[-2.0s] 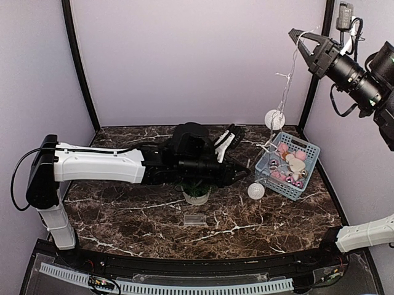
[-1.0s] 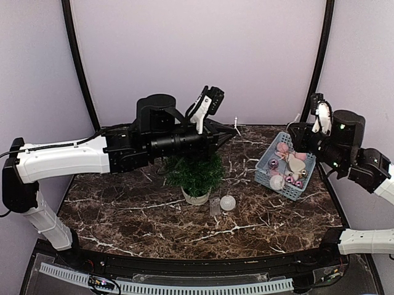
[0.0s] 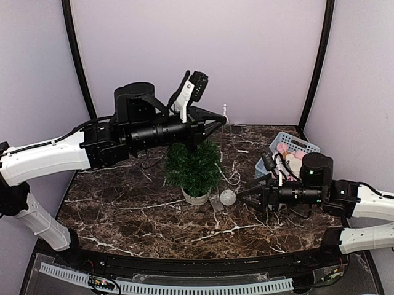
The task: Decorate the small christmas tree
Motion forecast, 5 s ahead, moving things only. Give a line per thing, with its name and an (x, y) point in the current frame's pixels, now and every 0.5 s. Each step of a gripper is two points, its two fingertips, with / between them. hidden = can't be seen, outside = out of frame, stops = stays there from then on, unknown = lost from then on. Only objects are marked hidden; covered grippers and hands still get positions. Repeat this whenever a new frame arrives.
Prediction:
string lights with white balls and clear battery box: (232, 181) (225, 176) (223, 176) (226, 154) (219, 132) (224, 153) (229, 175) (233, 180) (212, 194) (207, 194) (205, 193)
robot's left gripper: (224, 120)/(225, 120) (215, 104)/(216, 105) (214, 104)/(214, 104) (179, 88)/(180, 89) (132, 82)/(133, 83) (129, 94)/(130, 95) (168, 133)/(168, 133) (180, 144)/(181, 144) (180, 140)/(180, 140) (179, 136)/(180, 136) (179, 130)/(179, 131)
robot's right gripper: (238, 195)/(246, 185) (238, 191)/(248, 181) (223, 183)/(228, 177) (251, 162)/(252, 162) (286, 145)/(286, 145) (310, 120)/(310, 120) (297, 146)/(310, 150) (299, 146)/(322, 154) (281, 154)/(298, 160) (226, 173)/(226, 163) (190, 182)/(191, 168)

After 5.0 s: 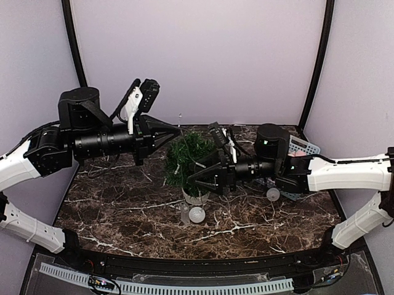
string lights with white balls and clear battery box: (204, 193) (203, 190) (218, 188) (234, 188) (240, 190) (242, 190) (244, 189) (244, 188) (245, 189) stops
robot's left gripper: (179, 130)/(179, 131) (178, 125)/(178, 126) (172, 130)/(173, 131) (178, 163)/(180, 167) (168, 196)/(177, 213) (179, 211)/(188, 229) (189, 210)/(198, 228) (193, 215)/(198, 226) (195, 213)/(201, 228) (200, 213)/(206, 230) (205, 217)/(209, 232)
robot's right gripper: (189, 182)/(190, 168) (189, 175)/(189, 173) (225, 143)/(225, 143) (244, 142)/(244, 142) (251, 143)/(251, 142) (254, 141)/(254, 141) (259, 138)/(259, 138) (259, 137)/(259, 137) (259, 137)/(260, 137) (259, 137)/(260, 137) (264, 139)/(264, 139)

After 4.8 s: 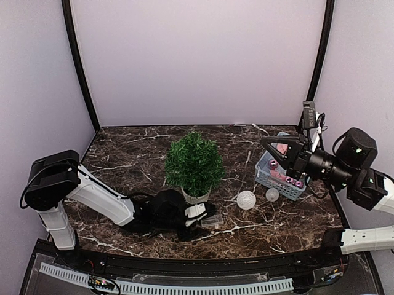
string lights with white balls and clear battery box: (247, 190) (249, 189) (249, 190) (249, 191) (248, 190) (240, 186) (236, 183) (237, 180) (238, 173) (238, 167) (248, 165)
robot's left gripper: (205, 218)/(208, 233) (202, 210)/(209, 228) (204, 213)/(209, 228) (206, 219)/(209, 228) (195, 208)/(199, 217) (189, 195)/(194, 204) (192, 186)/(196, 195) (189, 188)/(194, 198) (177, 196)/(182, 205) (170, 201)/(176, 209) (168, 196)/(174, 204)
robot's right gripper: (262, 139)/(262, 139) (267, 139)/(267, 139) (266, 140)/(267, 140) (267, 142)/(267, 141) (262, 144)/(262, 143) (246, 145)/(246, 145) (247, 143)/(247, 143) (250, 140)/(250, 140) (250, 127)/(251, 127) (252, 121)/(253, 121) (272, 111)/(272, 111)

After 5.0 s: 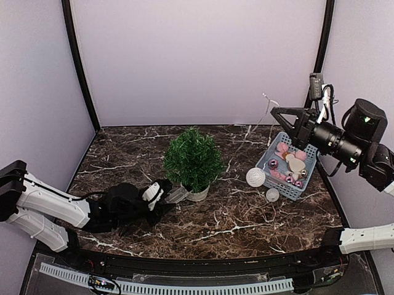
string lights with white balls and clear battery box: (249, 165) (245, 165) (240, 165) (238, 163) (236, 160) (238, 159) (240, 159) (242, 169) (244, 177) (242, 175) (238, 164)
robot's left gripper: (168, 196)/(174, 204) (168, 200)/(173, 208) (163, 200)/(168, 209) (161, 200)/(167, 207) (165, 193)/(171, 200) (171, 192)/(177, 198) stops
robot's right gripper: (272, 111)/(272, 111) (255, 117)/(255, 117) (256, 110)/(256, 110) (251, 107)/(251, 107) (252, 106)/(253, 106) (258, 111)/(258, 111) (259, 113)/(259, 113) (267, 118)/(267, 118) (260, 140)/(260, 139) (253, 134)/(254, 134) (254, 111)/(255, 111)

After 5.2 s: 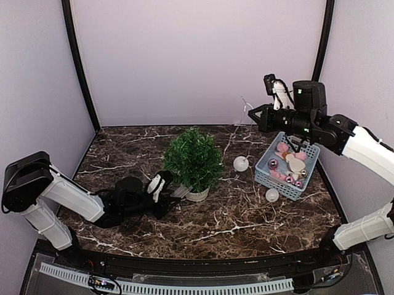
string lights with white balls and clear battery box: (238, 160) (235, 160) (232, 157) (234, 155) (231, 155) (227, 155) (222, 156) (220, 157) (217, 159) stops
robot's left gripper: (173, 192)/(180, 198) (175, 190)/(183, 199) (169, 186)/(180, 198) (162, 152)/(177, 162) (162, 115)/(180, 124) (185, 102)/(199, 107) (201, 104)/(211, 106) (208, 104)/(213, 105) stops
robot's right gripper: (250, 113)/(250, 113) (245, 109)/(246, 109) (241, 105)/(241, 105) (243, 102)/(243, 102) (239, 103)/(239, 103) (223, 99)/(224, 99) (216, 97)/(216, 97) (212, 98)/(212, 98) (212, 101)/(213, 101) (219, 125)/(231, 122) (222, 141)/(233, 139)

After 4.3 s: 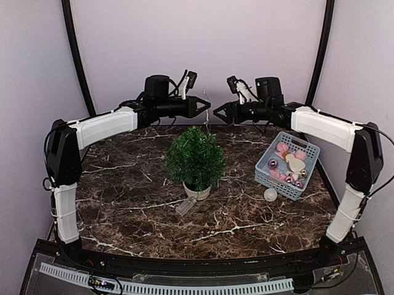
string lights with white balls and clear battery box: (215, 161) (216, 161) (216, 161) (218, 158) (229, 146) (240, 136) (245, 130) (237, 130) (228, 133) (225, 137) (220, 147)
robot's left gripper: (209, 106)/(209, 106) (209, 106)/(210, 106) (210, 106)/(210, 106) (210, 104)/(210, 104) (201, 106)/(202, 106) (200, 108)/(200, 109) (200, 119)/(201, 119) (192, 132)/(192, 132) (181, 130)/(182, 130) (177, 131)/(178, 131) (175, 126)/(176, 126)
robot's right gripper: (215, 112)/(225, 109) (223, 135)/(235, 133) (219, 153)/(229, 151) (217, 158)/(219, 158) (248, 130)/(248, 130) (262, 106)/(262, 106) (269, 91)/(269, 91) (253, 80)/(254, 80) (238, 79)/(238, 79) (230, 94)/(230, 94) (232, 99)/(232, 99)

